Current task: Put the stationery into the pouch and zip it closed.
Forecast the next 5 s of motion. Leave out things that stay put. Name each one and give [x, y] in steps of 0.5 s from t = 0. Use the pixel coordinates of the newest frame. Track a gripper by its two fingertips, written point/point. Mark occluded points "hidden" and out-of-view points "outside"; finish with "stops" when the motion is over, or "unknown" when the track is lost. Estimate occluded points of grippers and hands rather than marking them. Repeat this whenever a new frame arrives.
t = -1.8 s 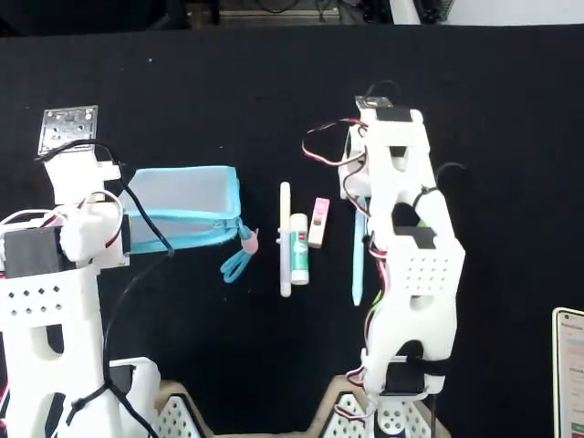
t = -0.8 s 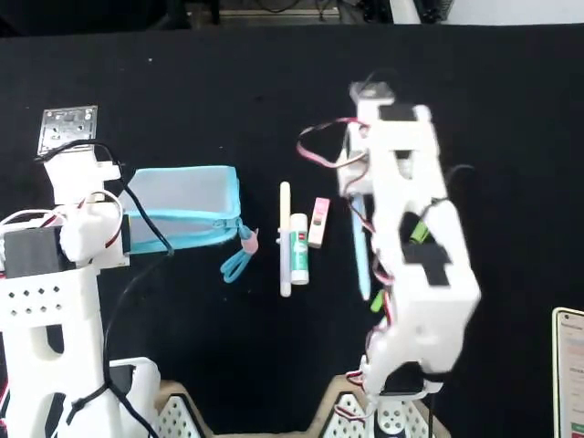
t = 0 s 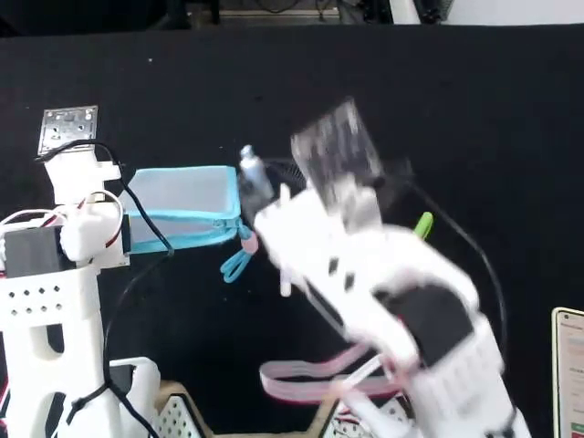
light blue pen: [265, 193] [207, 223] [203, 223] [185, 219] [175, 220] hidden hidden hidden hidden hidden hidden
right gripper: [241, 173]/[261, 162] [181, 206]/[198, 187] [177, 207]/[194, 186] [160, 217]/[175, 195] [148, 226]/[166, 198] [164, 246]/[191, 206] [295, 183]/[334, 161] [398, 202]/[436, 206] [414, 215]/[448, 226] [413, 223]/[438, 233] [405, 214]/[422, 221]

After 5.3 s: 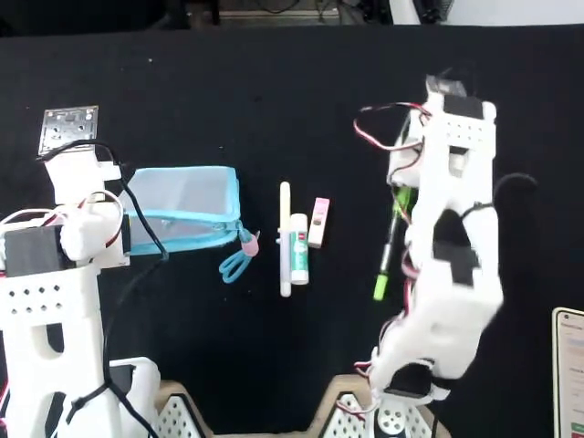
green and black pen: [392, 240] [336, 239] [235, 224] [203, 223] [190, 237] [185, 229] [180, 221] stops
right gripper: [395, 195]/[412, 200] [327, 189]/[346, 185] [224, 201]/[242, 179] [182, 224]/[200, 201] [176, 243]/[189, 223] [241, 213]/[264, 199] [306, 183]/[339, 176] [328, 183]/[363, 180] [318, 195]/[351, 196] [311, 208]/[341, 212] [313, 213]/[339, 216]

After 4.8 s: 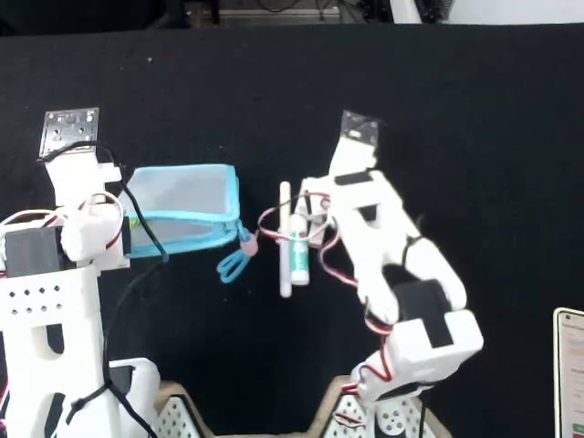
blue-trimmed mesh pouch: [181, 210] [181, 210] [181, 210] [181, 209] [181, 209] [181, 209] [181, 209] [181, 209] [190, 208] [196, 206] [196, 207]
pink eraser: [318, 223] [326, 225] [336, 231] [359, 252] [365, 264] hidden [208, 235] [187, 233] [195, 223] [216, 221] [203, 190]
left gripper: [120, 220]/[127, 218] [120, 220]/[127, 218] [121, 220]/[127, 218] [121, 221]/[128, 220] [121, 222]/[128, 220] [121, 222]/[128, 220] [121, 222]/[128, 220] [121, 222]/[128, 220] [132, 224]/[138, 223] [141, 225]/[147, 224] [141, 225]/[147, 224]
right gripper: [310, 213]/[339, 216] [317, 215]/[340, 216] [326, 220]/[345, 218] [346, 237]/[366, 231] [353, 252]/[372, 247] [327, 243]/[345, 234] [238, 234]/[255, 216] [171, 235]/[185, 212] [181, 227]/[195, 206] [197, 222]/[214, 198] [200, 218]/[214, 200]

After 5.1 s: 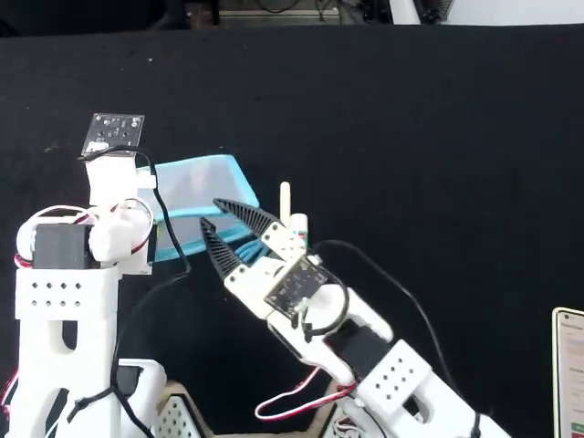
green and white glue stick: [299, 249] [299, 249] [299, 249] [299, 249] [310, 251] [329, 254] [340, 259] [349, 267] [362, 273] [342, 270] [290, 254]
right gripper: [201, 217]/[214, 201] [287, 187]/[306, 175] [289, 205]/[310, 196] [290, 222]/[315, 217] [302, 230]/[327, 228] [321, 230]/[343, 232] [334, 233]/[353, 236] [338, 244]/[357, 242] [344, 257]/[362, 248] [325, 257]/[343, 246] [273, 248]/[291, 230]

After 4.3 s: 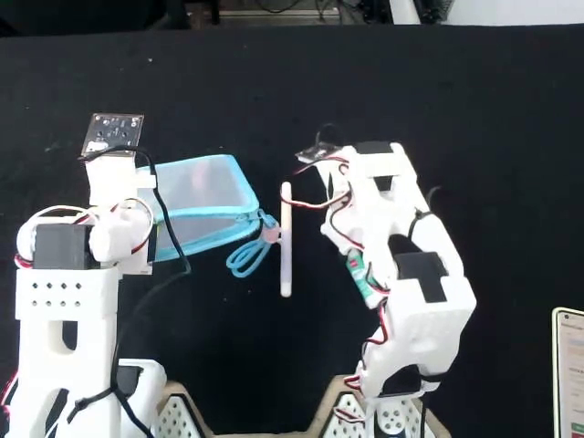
pink eraser: [199, 182] [199, 182] [199, 182] [199, 182] [199, 182] [199, 182] [208, 176] [214, 172] stops
green and white glue stick: [362, 276] [311, 260] [259, 245] [208, 230] [201, 232] [193, 234] [187, 213] [182, 201] stops
pastel white pen: [286, 239] [286, 239] [286, 239] [286, 239] [286, 239] [286, 239] [286, 239] [286, 239] [286, 239] [286, 239] [300, 245]
right gripper: [346, 261]/[364, 253] [294, 252]/[312, 237] [241, 243]/[260, 221] [189, 234]/[208, 204] [186, 241]/[200, 212] [182, 249]/[193, 219] [263, 209]/[290, 184] [304, 189]/[341, 173] [287, 201]/[322, 201] [279, 208]/[307, 209] [293, 211]/[310, 211]

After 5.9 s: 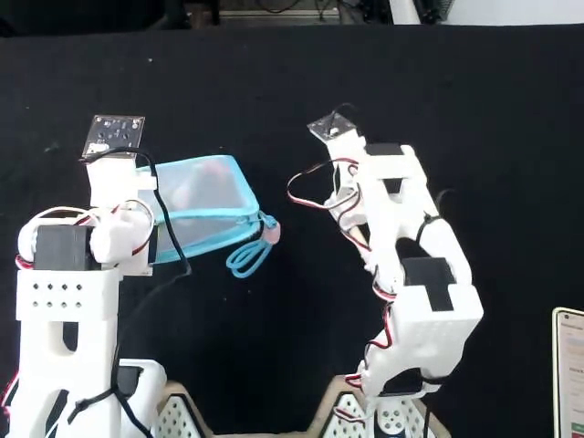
pastel white pen: [370, 259] [370, 259] [370, 258] [368, 247] [367, 212] [344, 201] [295, 218] [238, 235] [220, 234] [214, 235] [209, 235]
right gripper: [348, 232]/[362, 225] [349, 230]/[367, 221] [349, 231]/[363, 224] [347, 222]/[361, 215] [360, 189]/[374, 180] [342, 204]/[357, 191] [296, 226]/[312, 208] [242, 247]/[253, 227] [220, 245]/[229, 225] [214, 248]/[225, 228] [209, 251]/[221, 232]

